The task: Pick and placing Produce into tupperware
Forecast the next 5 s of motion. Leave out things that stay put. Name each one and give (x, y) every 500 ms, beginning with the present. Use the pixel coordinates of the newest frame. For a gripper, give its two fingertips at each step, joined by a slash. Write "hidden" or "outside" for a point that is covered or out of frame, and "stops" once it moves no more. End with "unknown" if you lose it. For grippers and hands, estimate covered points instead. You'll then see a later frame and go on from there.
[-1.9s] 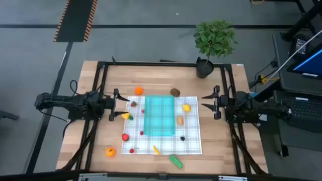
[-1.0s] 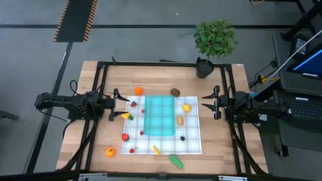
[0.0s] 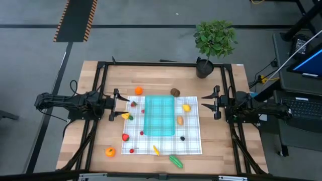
robot's left gripper: (130, 102)/(129, 113) (130, 102)/(129, 113) (130, 102)/(129, 113) (130, 102)/(129, 113) (130, 99)/(130, 109) (130, 96)/(130, 106) (131, 94)/(131, 104) (136, 91)/(137, 101) (139, 87)/(140, 97) (140, 89)/(141, 97) (138, 92)/(138, 99)
robot's right gripper: (202, 104)/(202, 98) (202, 104)/(202, 98) (202, 103)/(202, 98) (202, 103)/(202, 98) (202, 103)/(202, 98) (203, 99)/(204, 94) (201, 99)/(201, 93) (194, 98)/(195, 92) (190, 98)/(191, 92) (187, 98)/(187, 93) (188, 102)/(189, 97)

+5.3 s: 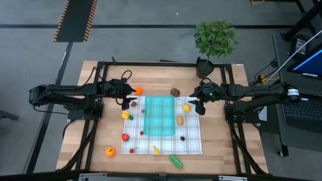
yellow lemon: (187, 108) (187, 108) (187, 108) (187, 108) (187, 108) (187, 108) (186, 108) (185, 105) (184, 99) (183, 94) (185, 98)
robot's right gripper: (188, 102)/(189, 97) (188, 103)/(190, 94) (188, 109)/(190, 100) (187, 112)/(190, 104) (185, 114)/(187, 105) (184, 114)/(187, 106) (185, 112)/(186, 107) (185, 110)/(187, 105) (183, 103)/(185, 97) (180, 98)/(182, 93) (182, 103)/(181, 96)

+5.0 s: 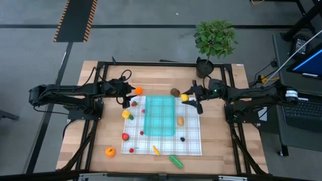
yellow lemon: (185, 98) (180, 96) (175, 94) (170, 95) (168, 99) (165, 103) (165, 104) (164, 105) (163, 108) (162, 110) (159, 113)
robot's right gripper: (182, 103)/(181, 96) (180, 98)/(180, 92) (174, 98)/(174, 91) (168, 96)/(168, 90) (166, 102)/(166, 96) (165, 108)/(165, 102) (164, 109)/(164, 103) (164, 109)/(164, 101) (164, 105)/(164, 97) (167, 99)/(167, 89) (167, 93)/(168, 83)

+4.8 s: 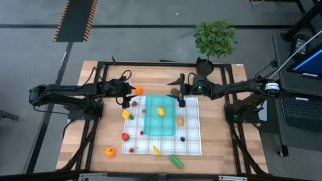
yellow lemon: (161, 112) (156, 114) (152, 117) stops
robot's left gripper: (136, 89)/(137, 96) (136, 87)/(137, 96) (135, 85)/(137, 95) (134, 83)/(137, 92) (135, 80)/(139, 88) (136, 82)/(139, 89) (136, 85)/(140, 92) (137, 87)/(140, 95) stops

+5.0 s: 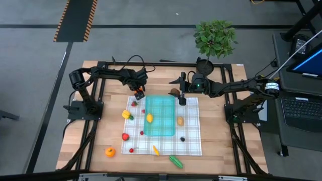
small orange: (139, 90) (139, 90) (139, 89) (136, 91) (134, 94) (133, 93) (134, 90) (139, 89) (146, 93) (152, 93) (157, 96)
robot's left gripper: (137, 88)/(140, 94) (137, 88)/(140, 94) (138, 87)/(140, 93) (136, 81)/(139, 88) (137, 87)/(137, 94) (136, 94)/(134, 101) (137, 87)/(136, 95) (143, 88)/(142, 95) (149, 90)/(148, 98) (155, 91)/(154, 98) (161, 92)/(160, 99)
robot's right gripper: (168, 93)/(169, 84) (168, 93)/(169, 84) (168, 93)/(169, 84) (168, 93)/(169, 84) (168, 92)/(169, 83) (168, 93)/(169, 84) (168, 93)/(169, 83) (168, 92)/(168, 83) (167, 92)/(168, 83) (173, 97)/(171, 88) (182, 97)/(181, 87)

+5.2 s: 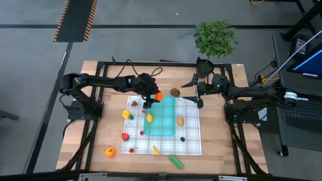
small orange: (158, 97) (158, 100) (157, 104) (157, 105) stops
robot's left gripper: (161, 95)/(160, 102) (158, 98)/(156, 106) (157, 102)/(156, 109) (157, 103)/(155, 110) (155, 99)/(154, 107) (151, 92)/(149, 101) (143, 94)/(141, 104) (141, 97)/(139, 106) (141, 96)/(139, 105) stops
robot's right gripper: (182, 97)/(181, 87) (182, 96)/(181, 87) (182, 96)/(181, 86) (182, 96)/(181, 86) (182, 97)/(181, 87) (182, 96)/(181, 87) (180, 104)/(180, 94) (180, 97)/(182, 88) (180, 93)/(183, 85) (182, 89)/(186, 82) (180, 88)/(184, 81)

